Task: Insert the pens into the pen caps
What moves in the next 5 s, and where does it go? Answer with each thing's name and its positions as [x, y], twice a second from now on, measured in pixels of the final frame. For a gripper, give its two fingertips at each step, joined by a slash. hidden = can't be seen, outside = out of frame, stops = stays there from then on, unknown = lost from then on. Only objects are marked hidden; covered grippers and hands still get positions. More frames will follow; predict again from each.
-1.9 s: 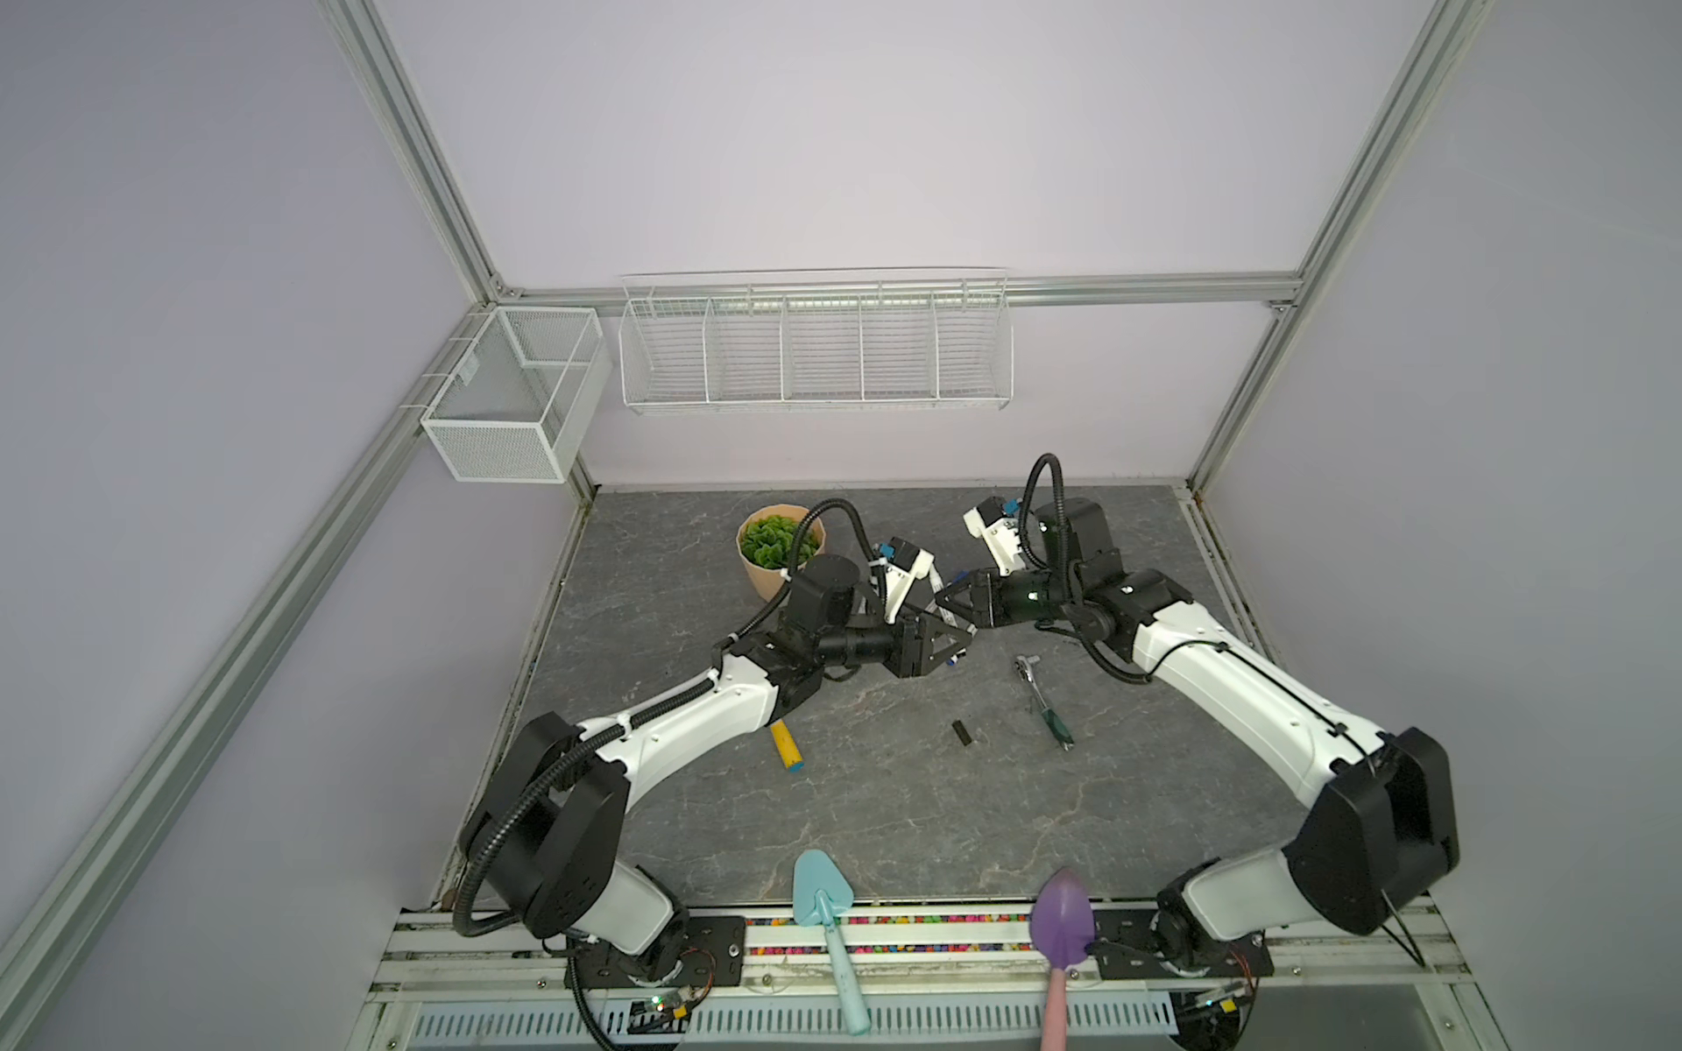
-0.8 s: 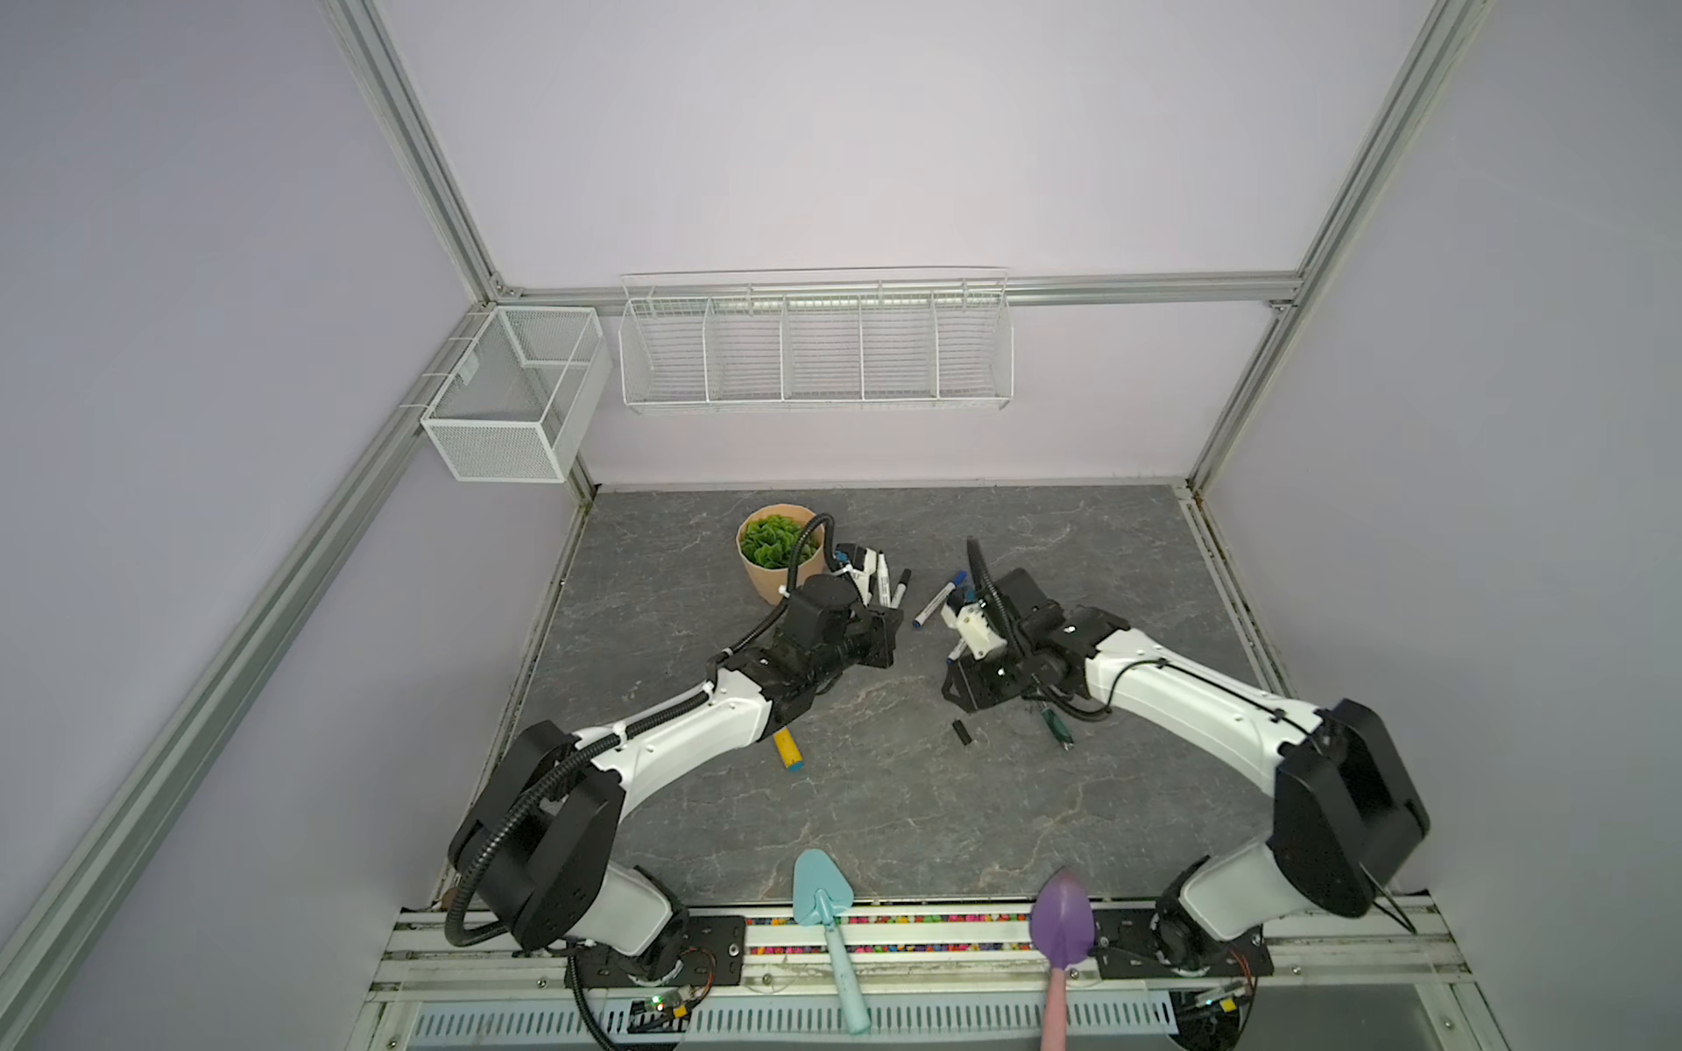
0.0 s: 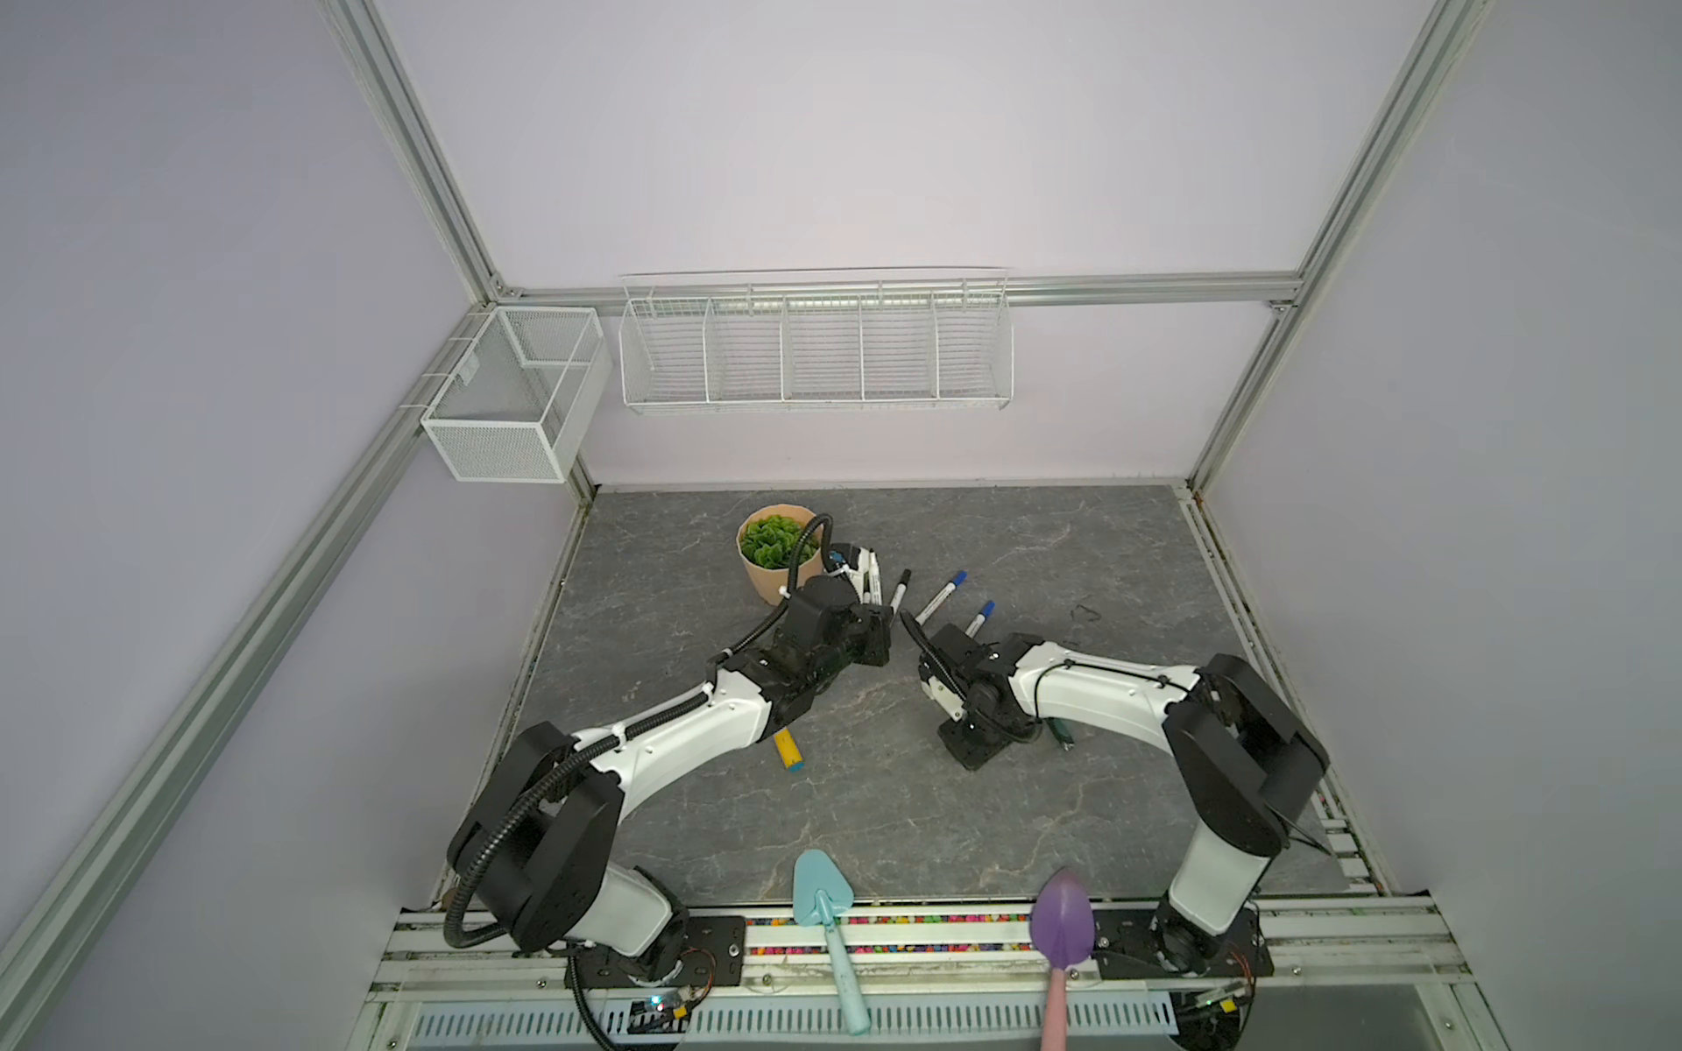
uncapped white pen: [875, 581] [870, 586] [867, 591] [856, 605] [826, 618] [788, 624] [781, 625] [764, 623] [735, 628] [723, 632] [707, 636]
left gripper: [875, 607]/[891, 612] [870, 612]/[886, 617] [867, 617]/[883, 623] [856, 632]/[872, 635] [828, 644]/[844, 645] [793, 648]/[809, 646] [786, 649]/[802, 646] [771, 647]/[787, 644] [742, 652]/[758, 649] [731, 655]/[746, 653] [716, 660]/[732, 656]
right gripper: [967, 767]/[946, 744] [959, 733]/[941, 712] [954, 717]/[941, 699] [944, 737]/[928, 716] [925, 744]/[905, 723] [899, 759]/[871, 738] [896, 749]/[871, 730] [882, 729]/[860, 713] [845, 744]/[824, 732] [824, 763]/[803, 755] [814, 772]/[792, 764]

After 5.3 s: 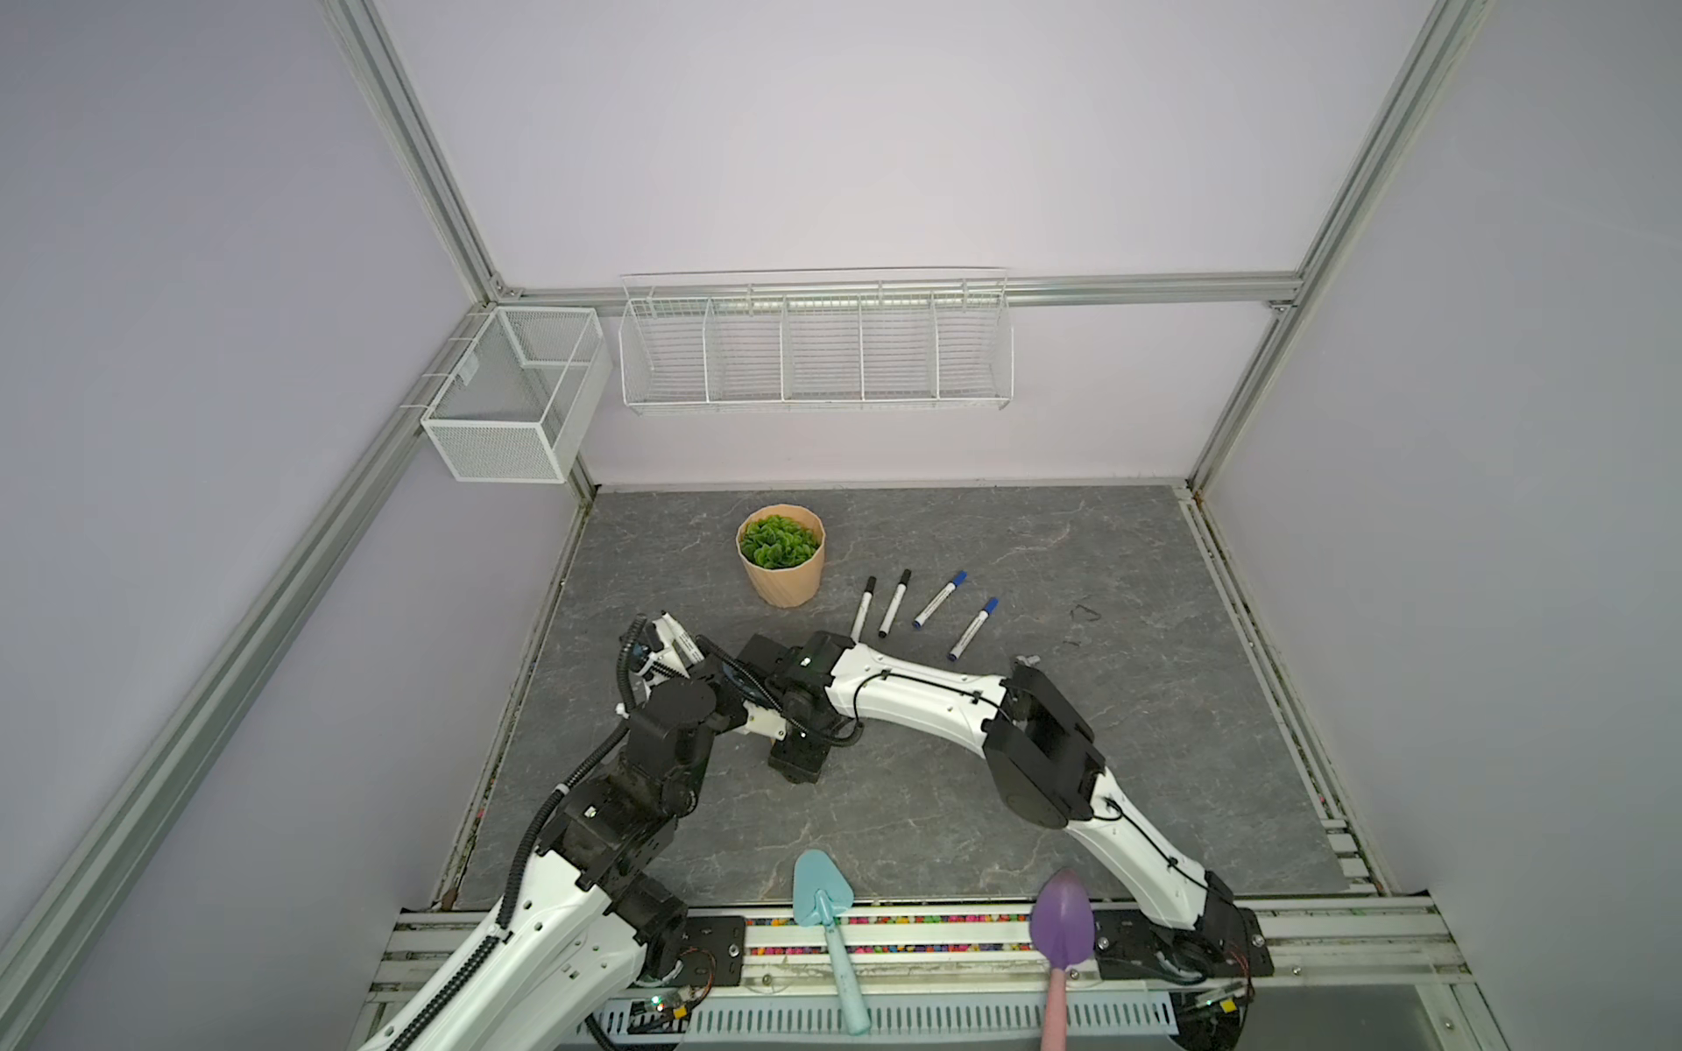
uncapped white pen: [683, 641] [688, 643] [704, 639] [722, 634] [741, 628] [739, 630] [733, 632] [727, 633] [729, 632] stops
left gripper: [694, 665]/[710, 660] [698, 667]/[714, 662] [713, 664]/[729, 658] [731, 659]/[747, 654] [749, 654]/[765, 649] [747, 656]/[763, 651] [741, 658]/[757, 653] [734, 659]/[750, 654] [737, 658]/[753, 653] stops
right gripper: [802, 780]/[778, 770] [826, 767]/[802, 757] [865, 753]/[846, 744] [908, 739]/[895, 730] [951, 725]/[943, 717] [954, 712]/[946, 704] [950, 715]/[935, 702] stops

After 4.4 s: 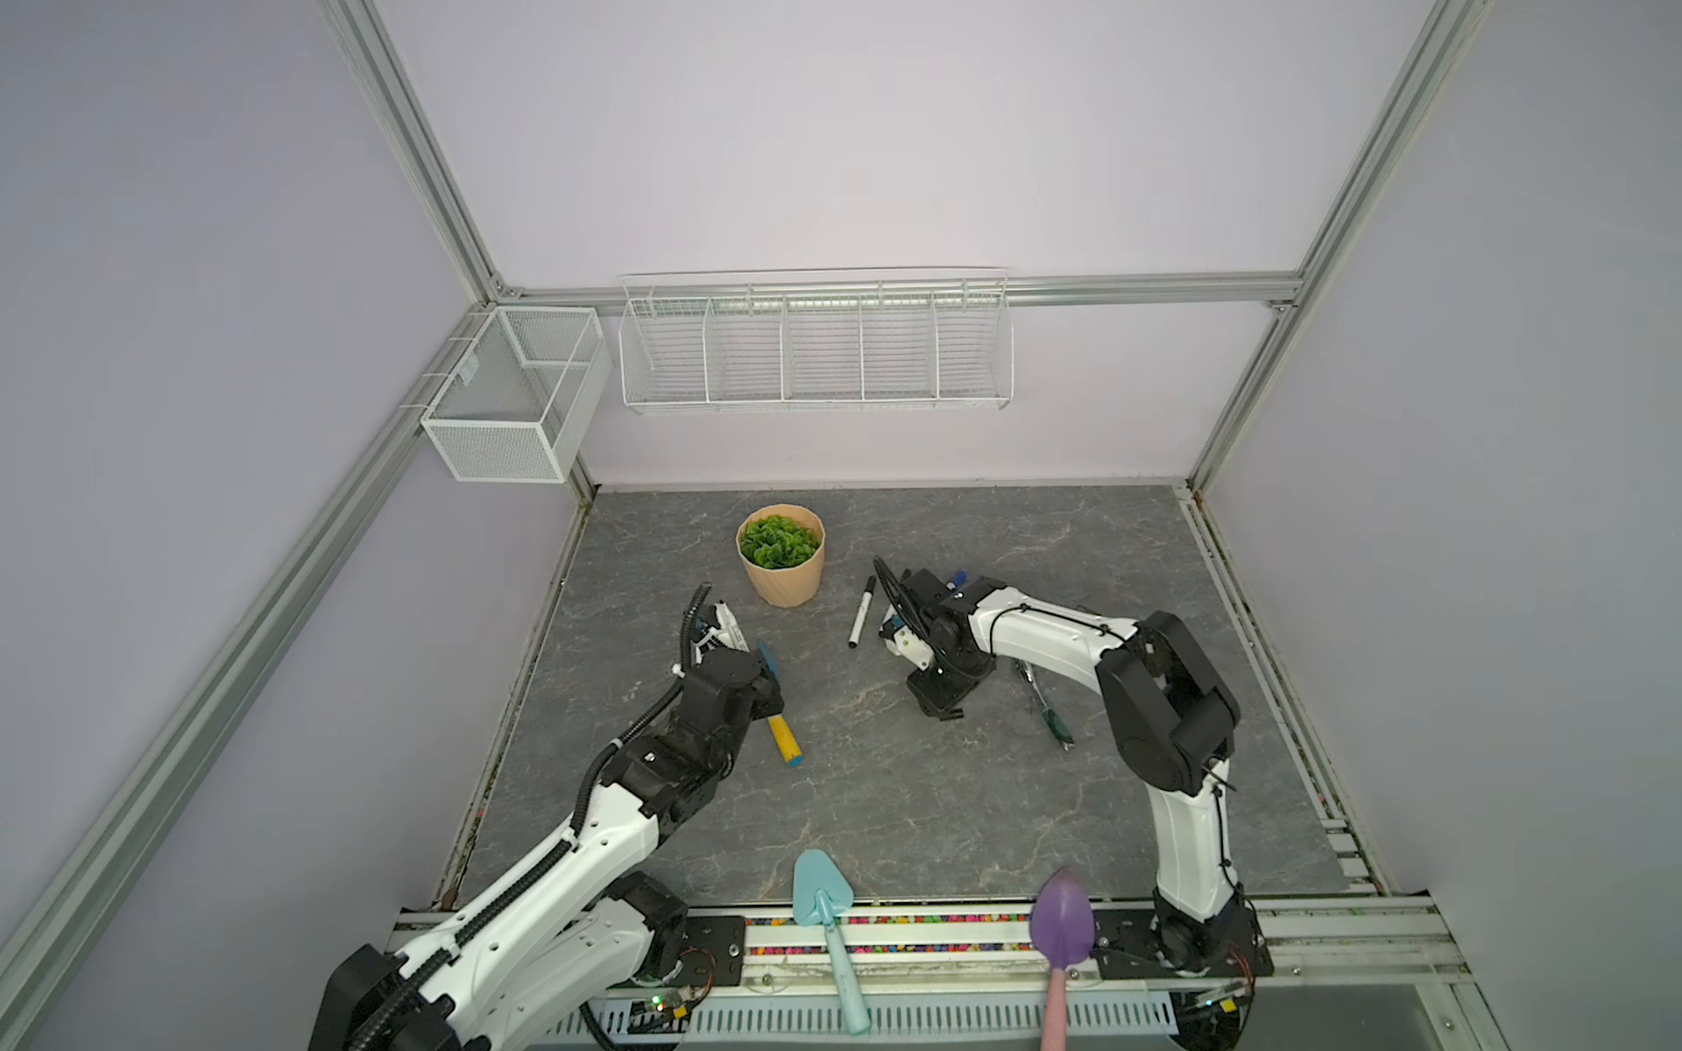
black pen cap: [951, 715] [957, 718] [963, 722] [953, 652] [934, 581] [905, 582] [904, 588] [911, 593] [916, 604] [940, 590] [921, 586]
uncapped white pen: [733, 631] [740, 629] [748, 628] [820, 635] [893, 640] [901, 636] [903, 636] [908, 636] stops
left gripper: [741, 657]/[757, 652] [748, 656]/[764, 650] [755, 654]/[771, 649] [821, 662]/[838, 663] [888, 669]/[906, 677] [896, 665]/[915, 673] [898, 663]/[916, 671] [903, 660]/[921, 668] [898, 647]/[916, 655] stops
right gripper: [943, 717]/[920, 702] [949, 722]/[926, 704] [955, 727]/[932, 706] [947, 656]/[936, 640] [931, 583]/[931, 573] [902, 582]/[902, 574] [899, 589]/[899, 580] [908, 595]/[908, 585] [916, 607]/[916, 596] [938, 593]/[938, 582] [918, 589]/[918, 578]

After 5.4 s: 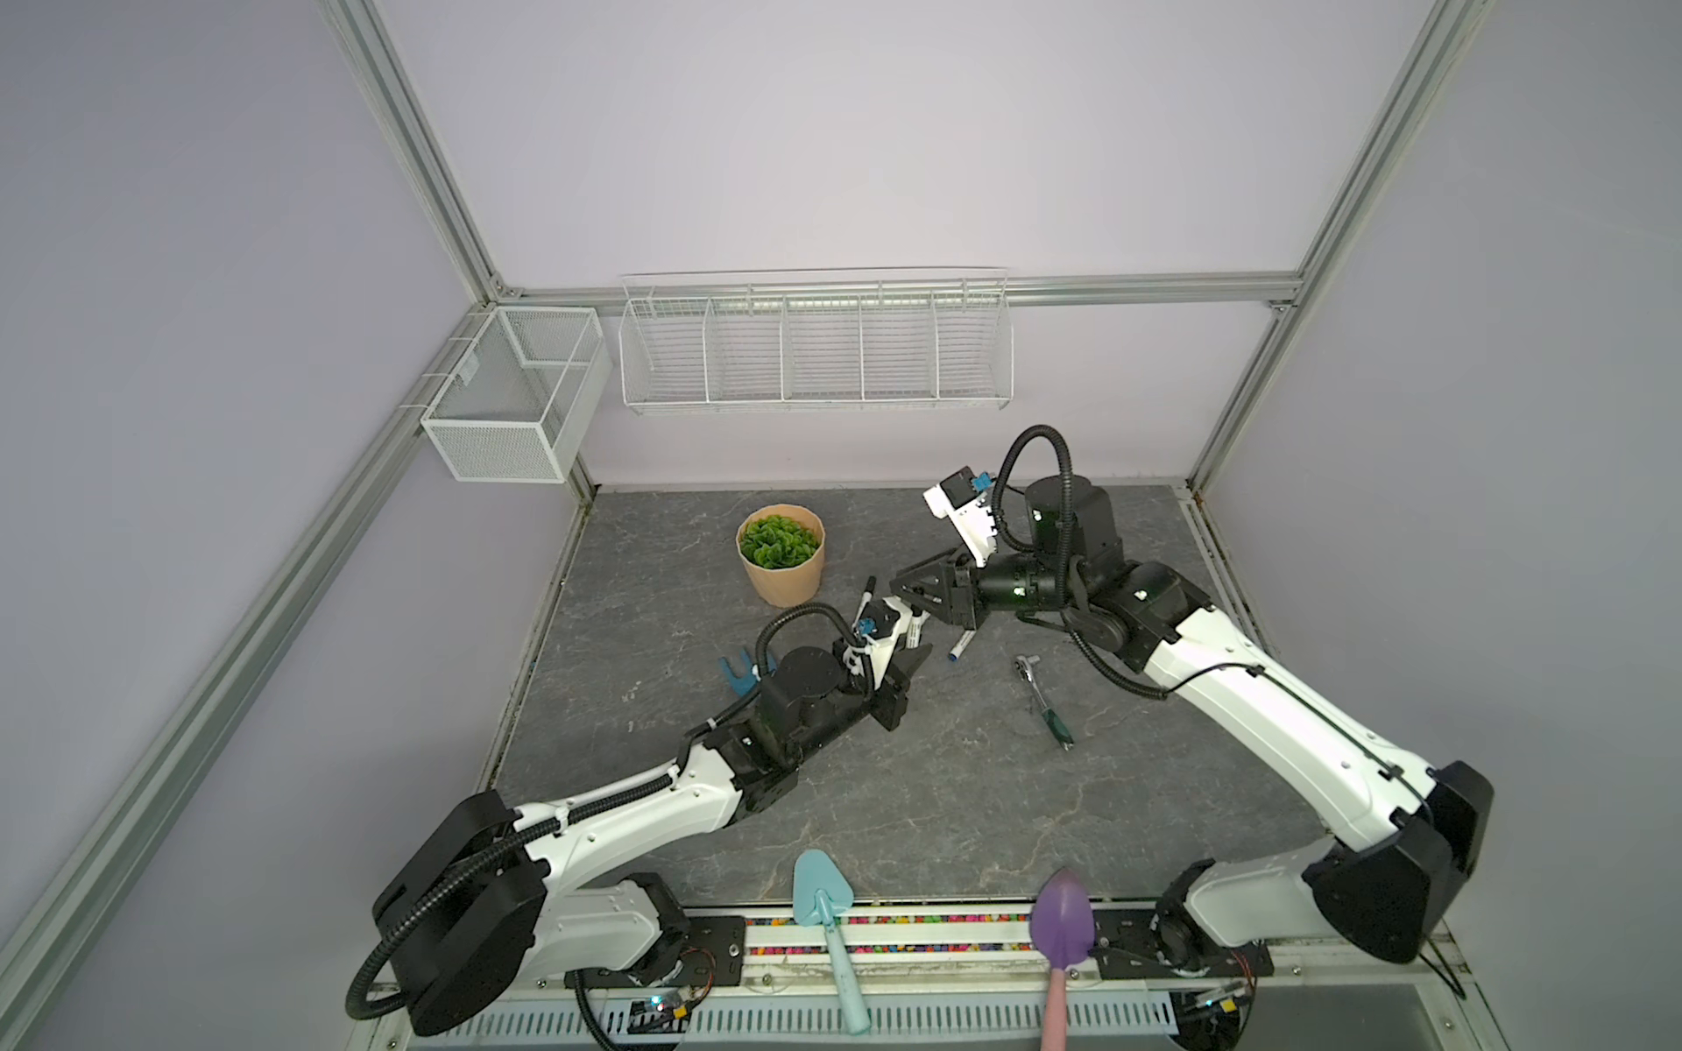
black pen cap: [896, 586] [896, 583] [918, 552] [938, 567] [936, 562] [924, 566] [912, 570] [900, 554] [888, 557] hidden hidden
uncapped white pen: [915, 628] [915, 623] [929, 590] [938, 601] [938, 594] [936, 600] [933, 607] [925, 628] [891, 633] [836, 593] [808, 594]
left gripper: [907, 644]/[925, 652] [909, 638]/[928, 646] [920, 604]/[938, 612] [918, 616]/[934, 627] [925, 604]/[943, 615] [926, 607]/[945, 616] [928, 610]/[946, 617] [916, 636]/[934, 642] [883, 644]/[901, 649] [830, 607]/[849, 608] [803, 610]/[821, 610]
right gripper: [893, 589]/[893, 578] [893, 586]/[893, 575] [912, 554]/[912, 544] [933, 570]/[933, 562] [930, 565]/[930, 557] [920, 570]/[920, 561] [909, 575]/[909, 565] [922, 576]/[922, 567] [951, 612]/[951, 602] [942, 593]/[937, 581] [962, 551]/[951, 538]

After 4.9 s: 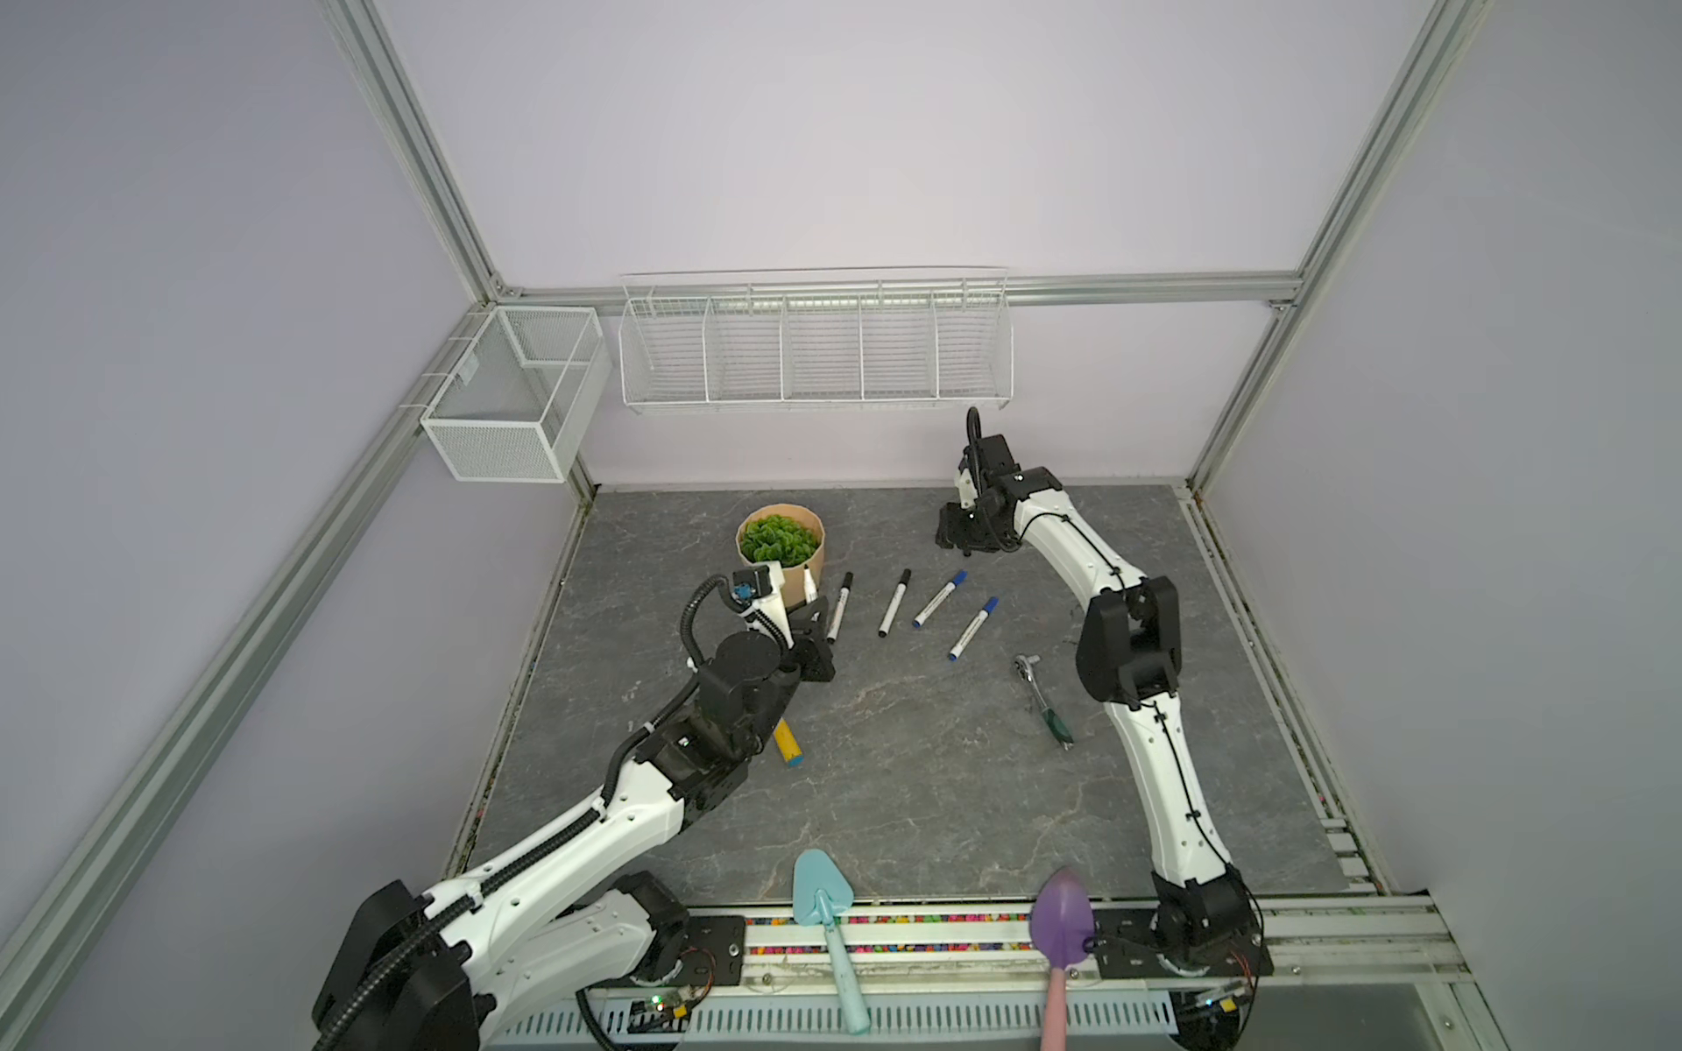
right gripper: [949, 549]/[938, 536] [991, 554]/[981, 541] [999, 551]/[988, 535] [1041, 526]/[1025, 513] [1056, 531]/[1045, 518] [1051, 534]/[1041, 521] [1044, 540]/[1035, 527] [1034, 547]/[1025, 535] [1030, 554]/[1020, 538] [1030, 567]/[1020, 553] [983, 664]/[969, 647]

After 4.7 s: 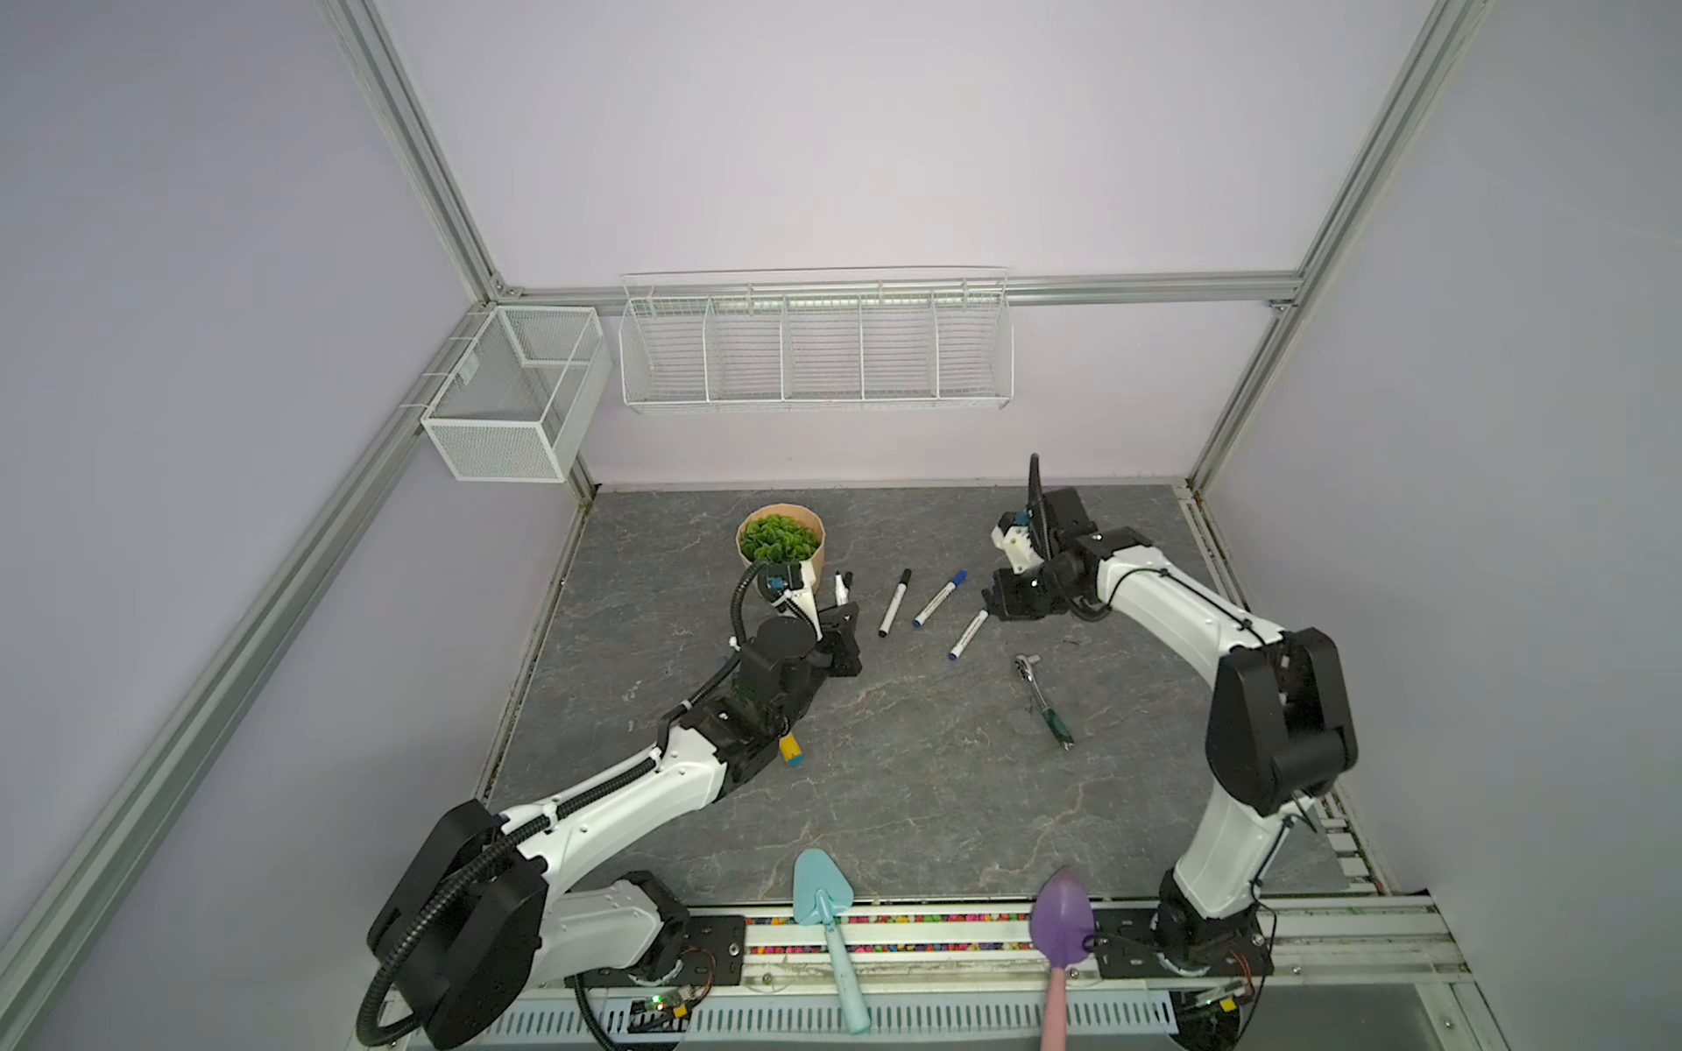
right gripper: [993, 615]/[985, 602] [974, 707]/[955, 687] [962, 775]/[936, 749] [972, 738]/[948, 712] [943, 699]/[929, 680] [934, 684]/[923, 668] [943, 693]/[927, 672] [953, 713]/[935, 688] [963, 748]/[947, 720] [974, 782]/[960, 752] [982, 784]/[963, 769]

